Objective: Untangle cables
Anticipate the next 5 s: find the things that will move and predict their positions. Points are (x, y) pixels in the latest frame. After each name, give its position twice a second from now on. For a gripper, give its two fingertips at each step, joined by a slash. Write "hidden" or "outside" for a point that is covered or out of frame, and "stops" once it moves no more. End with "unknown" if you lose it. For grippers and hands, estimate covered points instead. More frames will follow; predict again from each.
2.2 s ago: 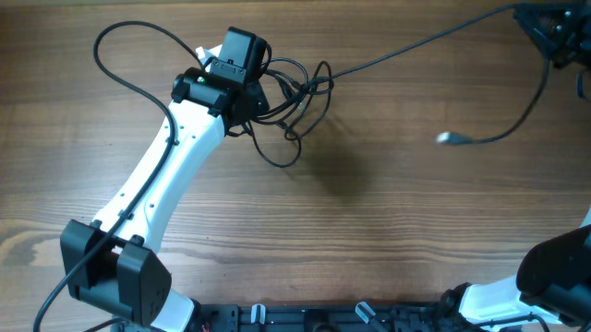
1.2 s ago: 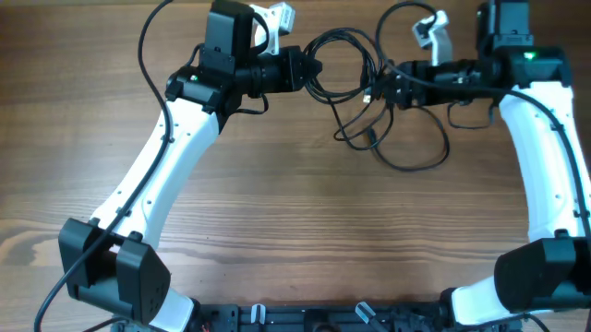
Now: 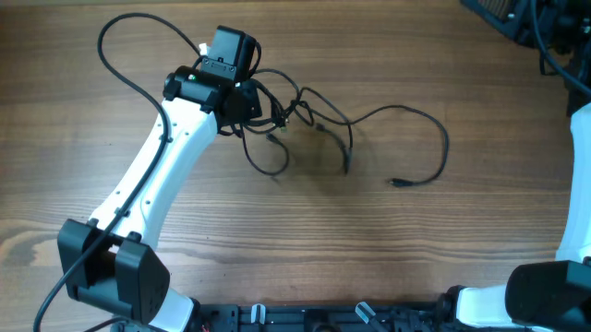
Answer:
medium black cable: (374, 136) (379, 143) (379, 148) (380, 147) (384, 146) (390, 146) (396, 146) (400, 141) (402, 133) (399, 130) (390, 125)
long black cable: (272, 104) (285, 132) (279, 149) (279, 149) (286, 152) (297, 149) (309, 134) (322, 117) (328, 101) (319, 96) (309, 98)
short thin black cable: (282, 140) (313, 158) (319, 166) (319, 166) (325, 168) (331, 168) (333, 162) (332, 157) (324, 146) (323, 135) (325, 135)
robot's left gripper: (238, 107)/(239, 107) (256, 120)/(300, 119) (270, 132)/(292, 133) (286, 144)/(297, 144) (289, 152)/(296, 151) (303, 158)/(307, 157) (318, 165)/(318, 165) (334, 92)/(335, 92) (327, 89)/(327, 89) (326, 84)/(326, 84) (325, 84)/(325, 84)
robot's right gripper: outside (431, 36)/(439, 44) (425, 59)/(442, 67) (426, 60)/(445, 68) (426, 63)/(445, 71) (426, 66)/(445, 73) (426, 66)/(445, 73) (408, 54)/(422, 57) (364, 67)/(374, 72) (330, 73)/(340, 87) (331, 73)/(331, 73)

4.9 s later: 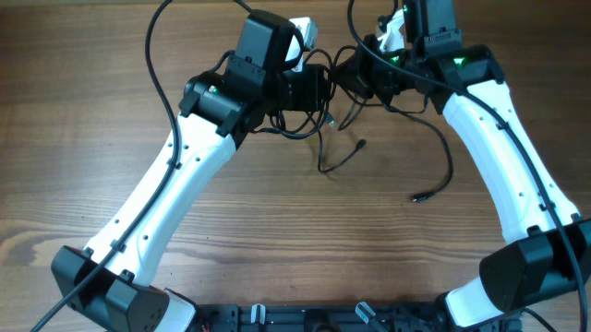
medium black cable: (392, 127) (380, 115) (386, 110) (391, 115) (388, 112) (378, 104) (367, 97) (353, 88) (336, 79) (319, 69) (299, 81)
long black cable: (309, 100) (307, 92) (320, 96) (327, 101) (324, 98) (330, 107) (335, 115) (338, 118) (339, 112) (340, 106) (318, 115)
short thin black cable: (331, 136) (305, 129) (329, 133) (344, 139) (343, 133) (340, 131) (336, 129) (334, 126) (334, 122) (334, 118) (319, 127)
robot's left gripper: (326, 85)/(326, 85) (294, 100)/(294, 100) (331, 81)/(331, 81) (341, 83)/(341, 83) (314, 91)/(315, 91) (262, 96)/(262, 96) (339, 46)/(339, 46) (362, 7)/(362, 7) outside outside outside
robot's right gripper: (331, 75)/(331, 75) (443, 14)/(443, 14) (379, 50)/(386, 60) (340, 72)/(348, 79) (353, 51)/(354, 52) (510, 10)/(510, 11) (412, 35)/(419, 50) (371, 63)/(387, 72) (363, 75)/(379, 64) (352, 61)/(375, 51) (326, 49)/(335, 60)

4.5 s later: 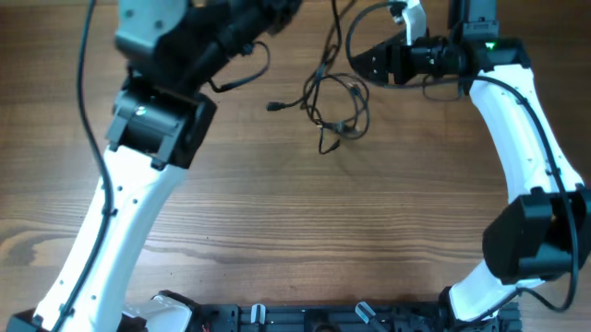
medium black cable: (319, 69) (299, 81) (279, 94) (259, 106) (250, 91) (242, 77) (240, 69) (236, 55) (191, 65) (220, 34) (234, 50)
long black cable: (340, 106) (318, 115) (296, 123) (274, 132) (267, 115) (260, 97) (266, 101) (301, 97) (347, 101) (327, 105) (323, 109)
short thin black cable: (334, 118) (319, 127) (303, 136) (288, 146) (278, 130) (268, 114) (276, 117) (299, 108) (341, 117) (330, 123) (329, 128)
robot's left gripper: outside outside outside outside outside outside outside outside (32, 11)/(32, 10) outside outside
robot's right gripper: (352, 61)/(375, 51) (326, 49)/(335, 60) (290, 69)/(306, 78) (324, 67)/(341, 76) (318, 65)/(335, 72) (263, 105)/(283, 91) (240, 122)/(249, 118) (336, 103)/(337, 103) (393, 99)/(394, 100) (372, 116)/(372, 116) (348, 119)/(370, 121)

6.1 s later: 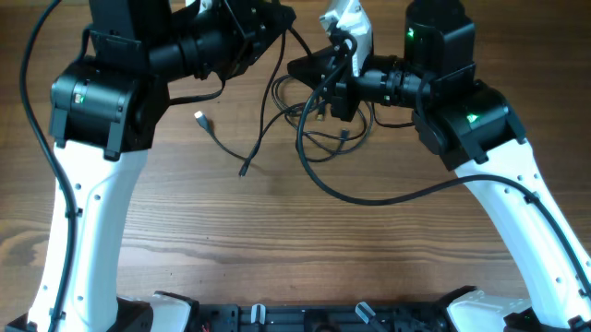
medium black cable: (257, 111) (360, 110) (463, 109) (545, 109) stops
long black cable: (323, 115) (326, 113) (328, 110) (330, 108) (330, 108) (330, 108) (330, 108) (330, 108) (338, 92) (319, 71) (309, 65)
short thin black cable: (331, 136) (331, 136) (331, 135) (331, 134) (331, 134) (331, 134) (331, 134) (331, 134) (351, 143) (333, 135) (322, 133)
robot's left gripper: (292, 15)/(293, 14) (247, 37)/outside (226, 46)/(268, 8) (230, 47)/(271, 9) (230, 47)/(271, 9) (251, 99)/(291, 85) (274, 117)/(294, 106) (282, 111)/(294, 102) (304, 72)/(304, 72) (277, 55)/(278, 55) (265, 51)/(265, 51)
robot's right gripper: (290, 68)/(290, 68) outside outside outside outside (432, 29)/(475, 39) (423, 45)/(463, 58) (402, 52)/(442, 62) (364, 57)/(400, 55) (352, 61)/(381, 49) (356, 63)/(374, 42)

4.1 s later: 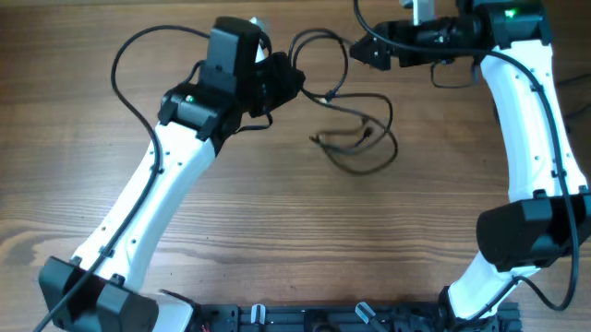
long black cable: (340, 88) (314, 66) (307, 65) (311, 63) (335, 81) (350, 92) (402, 62) (466, 32) (565, 65) (573, 157) (567, 155)
short thin black cable: (356, 146) (328, 132) (320, 133) (330, 136) (326, 129) (323, 125) (316, 119) (297, 115) stops
robot's left gripper: (301, 76)/(301, 76) (273, 54)/(273, 54) (264, 51)/(265, 50) (264, 49)/(264, 48) (236, 81)/(251, 53) (288, 123)/(310, 115) (294, 145)/(295, 145) (286, 140)/(286, 140) stops
robot's right gripper: (352, 52)/(381, 48) (352, 64)/(380, 47) (358, 66)/(374, 44) (341, 69)/(346, 65) (361, 65)/(361, 64) (351, 65)/(351, 65) (375, 52)/(375, 52) outside outside outside outside

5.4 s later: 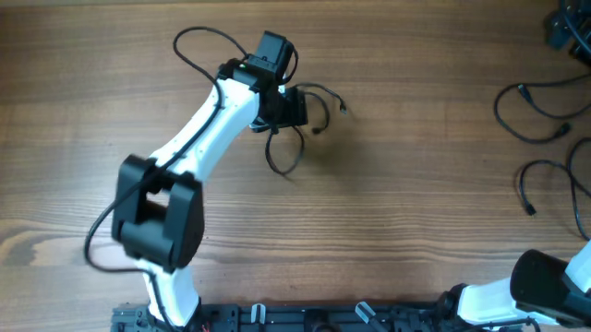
short thin black cable: (300, 123) (299, 127) (299, 127) (297, 127) (357, 105) (439, 73) (488, 43) (498, 39) stops
robot's left gripper: (275, 123)/(306, 118) (212, 111)/(250, 95) (158, 118)/(186, 93) (158, 118)/(186, 92) (158, 118)/(187, 92) (158, 118)/(186, 92) (158, 118)/(186, 92) (154, 121)/(190, 88) stops
robot's right gripper: (543, 20)/outside (448, 45)/(493, 61) (323, 102)/(359, 112) (261, 116)/(282, 122) (277, 104)/(278, 105) (461, 25)/(463, 26) outside/(530, 22) outside/(555, 18) (471, 74)/(525, 97) (455, 97)/(512, 108) (448, 142)/(506, 138)

